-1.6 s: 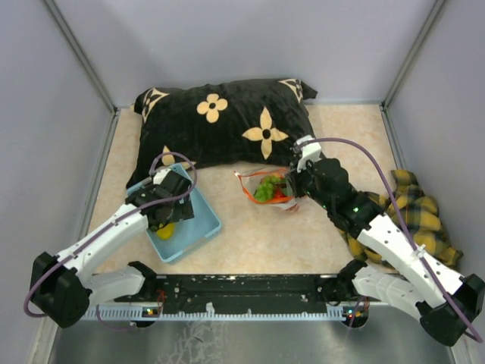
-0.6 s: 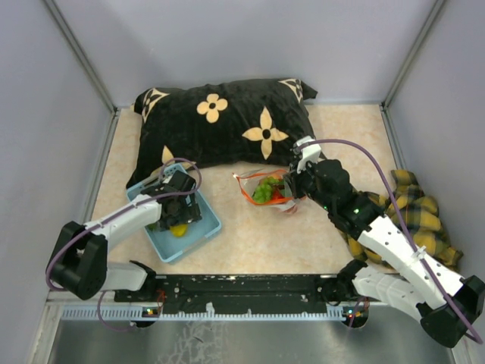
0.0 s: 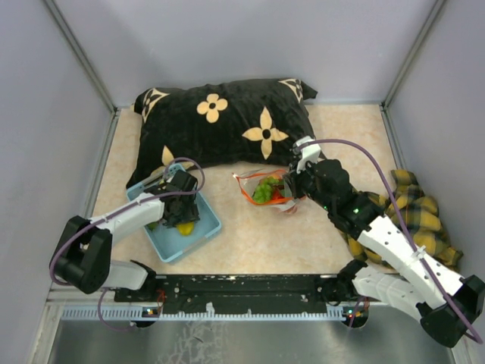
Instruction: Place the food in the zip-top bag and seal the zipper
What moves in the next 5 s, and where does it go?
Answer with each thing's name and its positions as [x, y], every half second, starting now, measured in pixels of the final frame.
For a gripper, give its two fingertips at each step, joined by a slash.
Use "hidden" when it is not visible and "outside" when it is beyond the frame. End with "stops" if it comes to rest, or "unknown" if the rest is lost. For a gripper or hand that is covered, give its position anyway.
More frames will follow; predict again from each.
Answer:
yellow starfruit: [185, 224] [190, 216] [195, 209] [226, 193] [257, 179] [267, 185] [271, 190] [267, 190] [264, 191] [263, 194] [261, 197]
bunch of green grapes: [267, 190] [266, 190] [266, 190] [267, 190] [268, 190] hidden hidden [278, 186] [277, 185] [273, 186] [271, 187]
robot's left gripper: [178, 225]/[195, 220] [179, 216]/[195, 211] [194, 202]/[208, 201] [238, 185]/[248, 196] [262, 173]/[267, 191] [276, 176]/[278, 194] [270, 177]/[274, 194] [261, 170]/[269, 192] [250, 165]/[262, 190] [224, 166]/[246, 183] [181, 190]/[208, 191]

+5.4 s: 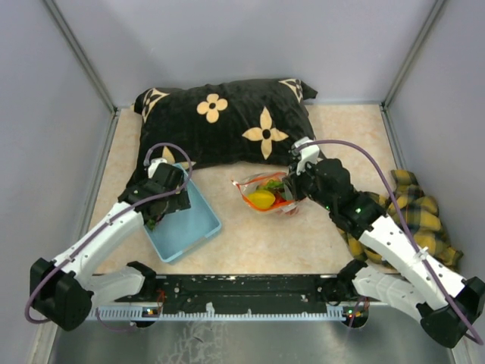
bunch of red grapes: [155, 213] [155, 213] [162, 212] [162, 212] [163, 212] [166, 213] [171, 214] [173, 217] [175, 218] [179, 212] [188, 197]
robot's left gripper: [156, 209]/[182, 203] [147, 211]/[170, 200] [160, 217]/[182, 205] [148, 213]/[170, 201] [154, 219]/[173, 208] [161, 215]/[169, 210] [164, 214]/[170, 210] [166, 215]/[178, 207] [171, 213]/[175, 211] [176, 208]/[179, 207] [186, 193]/[189, 193]

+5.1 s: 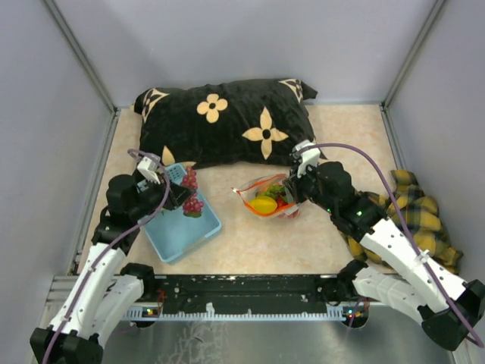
bunch of red grapes: [191, 192] [226, 196] [251, 193] [268, 187] [273, 189] [276, 190] [276, 193] [276, 196] [273, 200] [271, 203] [274, 205]
robot's left gripper: [192, 189]/[194, 190] [228, 193]/[229, 196] [255, 192]/[255, 196] [271, 186]/[271, 190] [272, 191]/[273, 195] [273, 189]/[273, 193] [275, 191]/[275, 197] [273, 181]/[275, 197] [257, 175]/[267, 196] [209, 180]/[233, 191] [169, 194]/[196, 190]

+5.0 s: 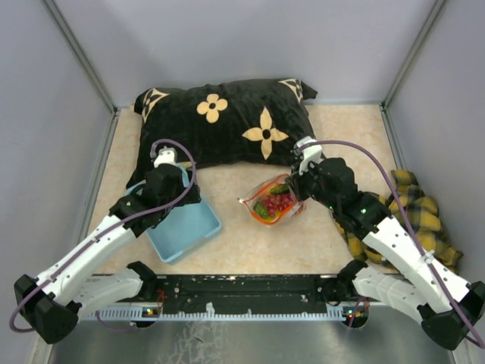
pale yellow pear: hidden hidden hidden hidden [165, 199] [170, 196] [204, 187] [226, 189] [251, 200] [269, 200] [268, 194]
robot's left gripper: [171, 192]/[198, 189] [155, 201]/[181, 193] [145, 200]/[170, 192] [148, 199]/[171, 192] [155, 202]/[176, 196] [162, 197]/[182, 191] [196, 190]/[215, 191] [222, 188]/[236, 198] [256, 202]/[266, 219] [268, 194]/[280, 213] [268, 191]/[282, 208]
robot's right gripper: [286, 178]/[287, 177] [287, 177]/[287, 177] [287, 179]/[287, 179] [287, 180]/[287, 180] [287, 180]/[287, 180] [287, 180]/[287, 180] [285, 180]/[285, 180] [279, 178]/[279, 178] stops

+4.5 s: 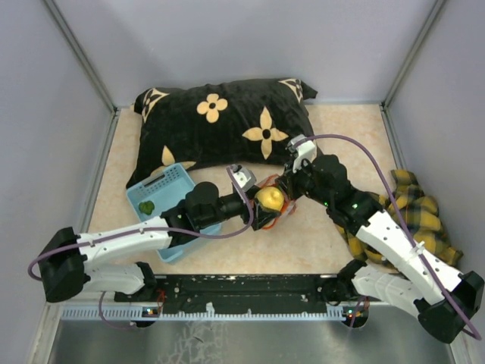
pale yellow pear: [270, 199] [268, 194] [267, 188] [258, 184] [254, 185] [263, 189] [263, 187] stops
robot's left gripper: [269, 194]/[281, 212] [267, 191]/[282, 207] [255, 180]/[274, 191] [248, 180]/[267, 191] [249, 184]/[264, 196] [262, 187]/[276, 201] [253, 177]/[272, 188] [257, 178]/[275, 189] [254, 180]/[273, 191] [257, 180]/[278, 192] [254, 176]/[275, 188]

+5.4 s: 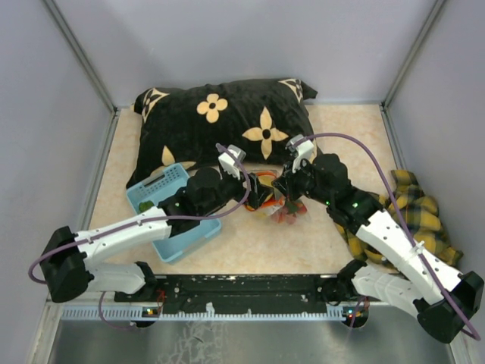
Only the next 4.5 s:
clear zip-top bag with orange zipper: [274, 197] [274, 196] [271, 196] [271, 196] [266, 197] [255, 201] [255, 202] [256, 201] [257, 193] [253, 196]
yellow starfruit: [262, 209] [262, 209] [262, 210] [262, 210] [256, 211] [241, 214] [241, 214] [241, 214] [246, 205] [243, 208]
bunch of red grapes: [266, 200] [265, 200] [262, 201] [261, 201] [256, 199] [248, 197] [248, 197] [248, 197] [250, 190] [247, 192]
pale yellow pear: [263, 187] [261, 190] [259, 193] [259, 193] [261, 191] [264, 194] [267, 196] [269, 196] [267, 185] [268, 190]
robot's left gripper: [251, 176]/[272, 188] [244, 180]/[265, 190] [229, 197]/[247, 198] [233, 192]/[244, 192] [234, 188]/[234, 188] [224, 183]/[224, 183] [227, 182]/[227, 182] [228, 180]/[228, 180] [222, 173]/[222, 173] [220, 177]/[220, 177]
robot's right gripper: [272, 182]/[272, 181] [272, 181]/[273, 181] [272, 181]/[272, 181] [272, 181]/[272, 181] [274, 180]/[274, 180] [276, 185]/[280, 182] [275, 191]/[283, 186] [284, 200]/[289, 196] [288, 173]/[288, 173] [278, 186]/[288, 177]

